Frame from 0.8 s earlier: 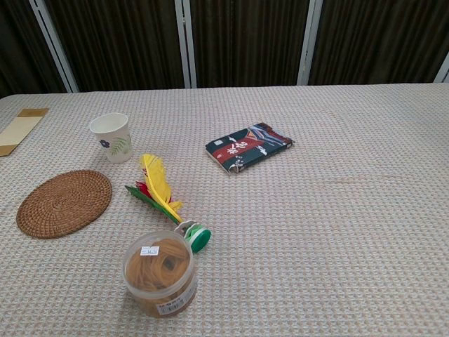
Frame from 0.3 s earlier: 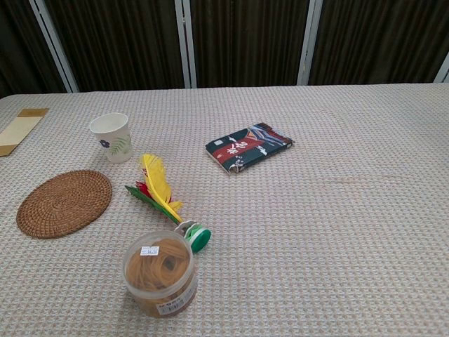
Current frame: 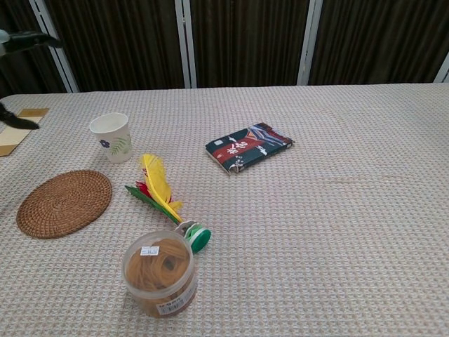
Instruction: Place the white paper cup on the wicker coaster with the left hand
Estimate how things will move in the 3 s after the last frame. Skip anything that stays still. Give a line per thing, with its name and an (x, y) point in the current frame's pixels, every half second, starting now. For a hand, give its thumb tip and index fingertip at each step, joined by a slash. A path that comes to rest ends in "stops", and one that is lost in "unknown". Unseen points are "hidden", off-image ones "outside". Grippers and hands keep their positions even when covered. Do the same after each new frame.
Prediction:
white paper cup: (113, 138) (113, 138) (114, 138) (111, 128) (68, 141) (43, 171) (54, 178)
left robot hand: (38, 127)/(61, 46) (93, 138)/(116, 79) (110, 146)/(121, 104) (113, 140)/(120, 104) (65, 155)/(82, 118) (38, 186)/(62, 148) (44, 191)/(85, 138)

